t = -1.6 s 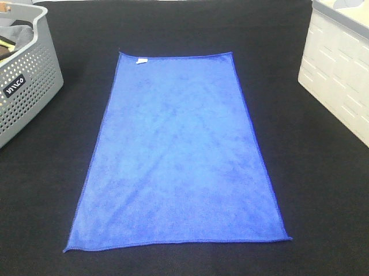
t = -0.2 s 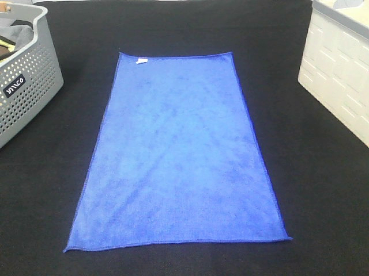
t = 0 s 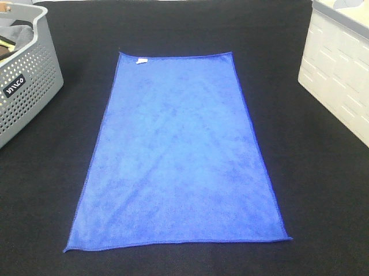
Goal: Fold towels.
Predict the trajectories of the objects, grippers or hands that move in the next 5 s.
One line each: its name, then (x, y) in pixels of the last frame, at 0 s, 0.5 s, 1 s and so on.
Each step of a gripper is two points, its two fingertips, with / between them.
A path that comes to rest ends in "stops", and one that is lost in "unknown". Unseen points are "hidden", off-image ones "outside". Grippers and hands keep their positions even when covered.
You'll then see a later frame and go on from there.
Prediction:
left gripper: outside outside outside outside outside outside outside outside (61, 187)/(17, 205) (80, 195)/(40, 213) (104, 205)/(67, 222)
right gripper: outside outside outside outside outside outside outside outside (297, 192)/(347, 208) (276, 189)/(316, 208) (259, 198)/(288, 216)

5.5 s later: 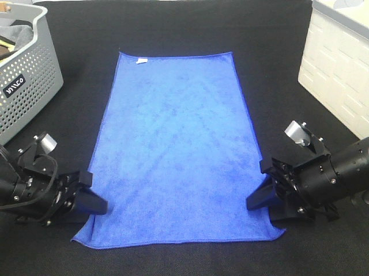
blue towel: (178, 156) (178, 156) (177, 166) (176, 185) (175, 181) (176, 156) (177, 131) (179, 108) (178, 103) (177, 105) (177, 107)
left gripper: (106, 207)/(85, 218) (97, 213)/(93, 216) (77, 228)/(75, 232) (57, 256)/(54, 261) (56, 244)/(53, 249) (79, 175)/(76, 179) (102, 105)/(99, 109) (114, 61)/(111, 64) (116, 60)/(113, 63) (116, 71)/(109, 75) (115, 85)/(100, 91)
right gripper: (247, 204)/(270, 215) (259, 212)/(263, 216) (275, 223)/(279, 226) (291, 253)/(294, 257) (289, 240)/(292, 244) (271, 174)/(274, 178) (253, 109)/(256, 111) (245, 69)/(248, 71) (243, 67)/(245, 70) (240, 73)/(248, 77) (239, 77)/(255, 85)

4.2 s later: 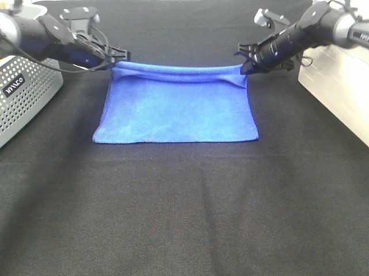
blue towel: (177, 104) (177, 106) (177, 107) (176, 109) (176, 109) (176, 109) (177, 109) (179, 110) (176, 129) (173, 143) (172, 128)
left gripper: (116, 63)/(114, 66) (115, 77)/(105, 82) (114, 90)/(96, 97) (111, 106)/(85, 114) (104, 128)/(77, 137) (117, 127)/(88, 138) (120, 131)/(100, 138) (113, 140)/(110, 142) (98, 161)/(95, 163) (86, 172)/(83, 174) (94, 130)/(91, 131)
right gripper: (241, 70)/(244, 73) (240, 74)/(251, 80) (238, 79)/(258, 88) (238, 86)/(266, 98) (247, 115)/(277, 126) (241, 119)/(269, 130) (235, 124)/(258, 130) (243, 131)/(246, 133) (252, 145)/(255, 146) (257, 161)/(261, 163) (251, 122)/(255, 124)

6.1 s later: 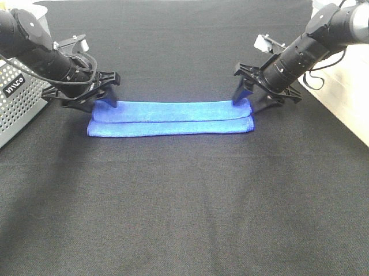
blue towel: (171, 118) (171, 118) (171, 118) (171, 119) (166, 117) (139, 105) (168, 110) (183, 116) (186, 118) (186, 118) (189, 118)
left gripper: (116, 105)/(92, 111) (114, 107)/(80, 114) (112, 119)/(87, 126) (115, 117)/(95, 123) (104, 112)/(100, 115) (85, 70)/(82, 72) (159, 79)/(155, 81) (204, 78)/(186, 88) (194, 49)/(170, 61) (146, 38)/(122, 48) (141, 45)/(117, 53)
right gripper: (234, 103)/(253, 111) (237, 99)/(264, 109) (237, 99)/(264, 109) (237, 99)/(264, 109) (237, 98)/(264, 108) (239, 86)/(267, 97) (243, 73)/(272, 85) (248, 72)/(278, 84) (232, 63)/(261, 76) (157, 78)/(178, 97) (171, 100)/(192, 115)

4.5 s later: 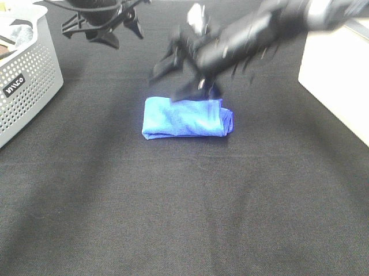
left gripper: (142, 38)/(118, 48) (141, 45)/(117, 53) (141, 47)/(116, 55) (132, 45)/(105, 52) (117, 40)/(89, 44) outside outside outside outside outside outside
right gripper: (151, 79)/(172, 98) (172, 101)/(193, 117) (197, 108)/(220, 121) (220, 103)/(245, 113) (250, 88)/(281, 97) (300, 93)/(338, 102) (334, 110)/(368, 120) outside outside outside outside

